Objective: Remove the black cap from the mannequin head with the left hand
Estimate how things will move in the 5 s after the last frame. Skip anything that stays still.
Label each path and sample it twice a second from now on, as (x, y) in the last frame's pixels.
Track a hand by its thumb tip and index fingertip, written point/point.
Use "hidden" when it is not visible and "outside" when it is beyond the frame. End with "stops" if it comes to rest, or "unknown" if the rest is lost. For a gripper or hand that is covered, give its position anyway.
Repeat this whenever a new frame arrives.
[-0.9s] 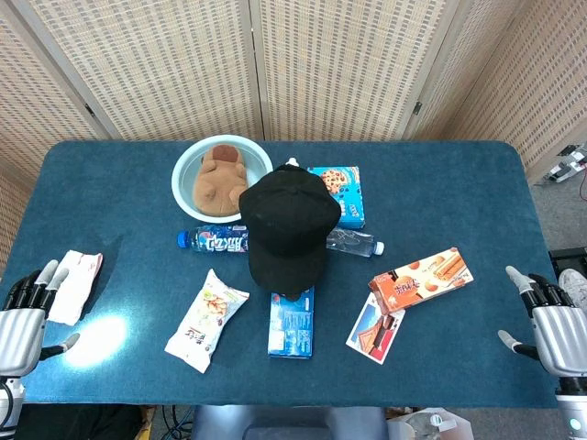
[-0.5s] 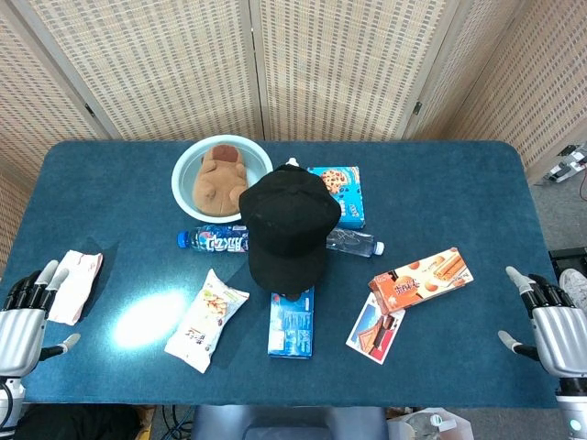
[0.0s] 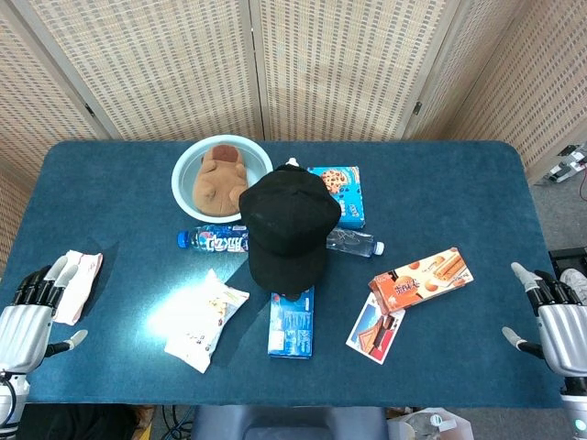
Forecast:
black cap: (289, 227) (289, 227) (289, 227) (289, 227) (289, 227) (289, 227) (292, 227) (290, 223) (287, 215) (287, 209) (288, 197)
left hand: (86, 332)/(66, 257) (140, 325)/(156, 272) (204, 322)/(224, 291) (244, 307)/(258, 284) (260, 294)/(273, 273) (269, 291)/(279, 270) (277, 291)/(286, 270) (283, 288)/(288, 265) (270, 271)/(277, 251) (262, 259)/(268, 243) (264, 235)/(265, 223)
right hand: (504, 329)/(513, 264) (506, 324)/(516, 259) (509, 327)/(520, 261) (515, 329)/(527, 264) (521, 332)/(535, 266) (524, 333)/(537, 267) stops

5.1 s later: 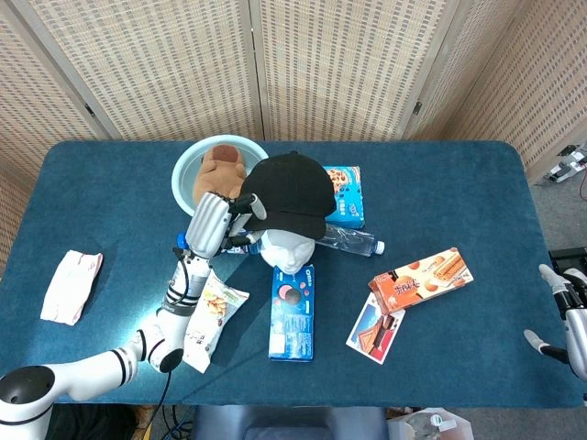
black cap: (288, 194) (269, 174) (227, 156) (179, 162) (144, 196) (133, 217) (136, 230) (137, 242) (134, 254) (130, 265) (132, 269)
left hand: (264, 230)/(264, 218) (260, 201)/(259, 187) (220, 163)/(214, 154) (173, 168)/(166, 163) (139, 204)/(132, 198) (135, 230)/(130, 224) (143, 251)/(140, 243) (147, 274)/(148, 263) (147, 294)/(150, 281) (142, 311)/(143, 296) (147, 317)/(160, 266)

